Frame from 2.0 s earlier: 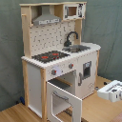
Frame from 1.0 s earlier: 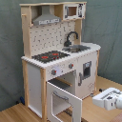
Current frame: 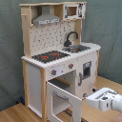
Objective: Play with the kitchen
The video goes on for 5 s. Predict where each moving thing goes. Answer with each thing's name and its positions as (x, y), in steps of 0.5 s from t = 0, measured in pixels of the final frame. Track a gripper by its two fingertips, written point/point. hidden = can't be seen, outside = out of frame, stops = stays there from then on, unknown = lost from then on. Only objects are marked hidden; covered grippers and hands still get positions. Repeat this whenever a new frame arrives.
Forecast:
gripper: (84, 94)/(92, 90) (82, 92)/(89, 88) (80, 94)/(87, 89) (76, 97)/(83, 92) (73, 100)/(79, 95) (69, 103)/(75, 100) (65, 107)/(71, 105) (64, 109)/(70, 109) (65, 109)/(70, 111) (66, 109)/(71, 112) (67, 109)/(72, 114)

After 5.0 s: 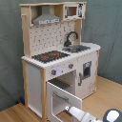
white oven door with window: (63, 109) (64, 109) (65, 108) (67, 107) (68, 105) (68, 102) (68, 99) (67, 97) (65, 95) (63, 94) (61, 94)
gripper: (67, 109)/(72, 114) (69, 107)/(74, 113) (73, 102)/(76, 109) (78, 98)/(80, 106) (82, 95)/(84, 104) (83, 91)/(85, 99) (80, 87)/(83, 95) (76, 85)/(79, 93) (72, 84)/(76, 91) (69, 81)/(73, 89) (71, 78)/(75, 85)

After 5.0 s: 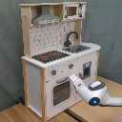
gripper: (71, 78)/(75, 85) (74, 76)/(78, 83) (77, 74)/(81, 81) (77, 72)/(82, 77) (76, 71)/(82, 75) (74, 73)/(82, 75) (73, 74)/(81, 74) (74, 77)/(82, 76) (76, 80)/(84, 78) (77, 76)/(85, 73) (76, 73)/(84, 71)

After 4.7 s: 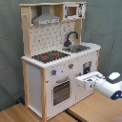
gripper: (77, 74)/(85, 72) (75, 73)/(83, 70) (72, 70)/(80, 68) (71, 68)/(78, 66) (72, 65)/(79, 63) (72, 66)/(79, 63) (70, 66)/(77, 63) (67, 67)/(73, 65) (70, 66)/(70, 66) stops

